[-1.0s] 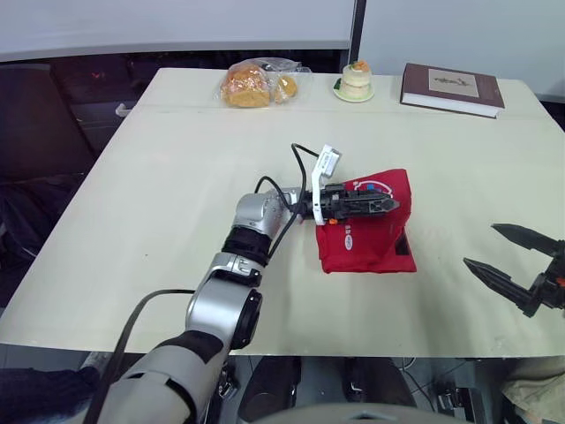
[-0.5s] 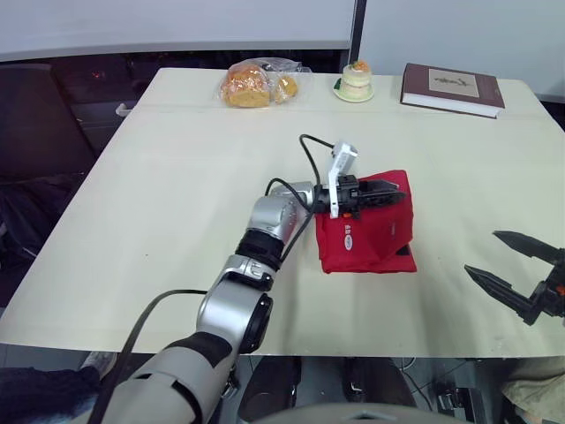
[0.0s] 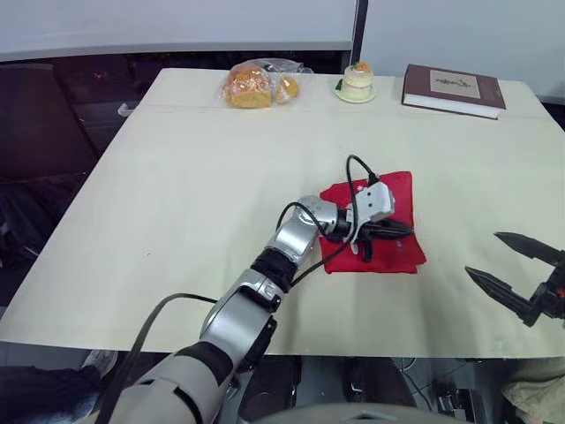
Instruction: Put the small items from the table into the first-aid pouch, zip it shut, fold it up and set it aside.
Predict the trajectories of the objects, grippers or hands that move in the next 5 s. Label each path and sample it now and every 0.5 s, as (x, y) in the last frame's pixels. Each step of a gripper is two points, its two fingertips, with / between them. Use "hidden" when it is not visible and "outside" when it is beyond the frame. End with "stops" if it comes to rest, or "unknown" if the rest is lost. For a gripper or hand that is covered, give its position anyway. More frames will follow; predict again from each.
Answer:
red first-aid pouch: (369, 225) (368, 227) (368, 228) (368, 226) (368, 227) (367, 228) (367, 229) (370, 210) (426, 160) (466, 140) (467, 140)
left gripper: (412, 229)/(413, 232) (413, 261)/(413, 265) (414, 245)/(413, 248) (410, 192)/(410, 195) (383, 185)/(386, 191) (338, 165)/(342, 177) (288, 181)/(294, 215) (271, 181)/(279, 225) (279, 156)/(292, 200) (279, 152)/(295, 193) (268, 164)/(286, 202)
right gripper: (493, 233)/(465, 267) (493, 235)/(465, 268) (492, 236)/(463, 269) (490, 237)/(460, 269) (481, 235)/(451, 264) (458, 222)/(429, 246) (425, 231)/(402, 245) (402, 222)/(392, 227) (449, 169)/(432, 172) (498, 146)/(456, 148) (491, 163)/(443, 163)

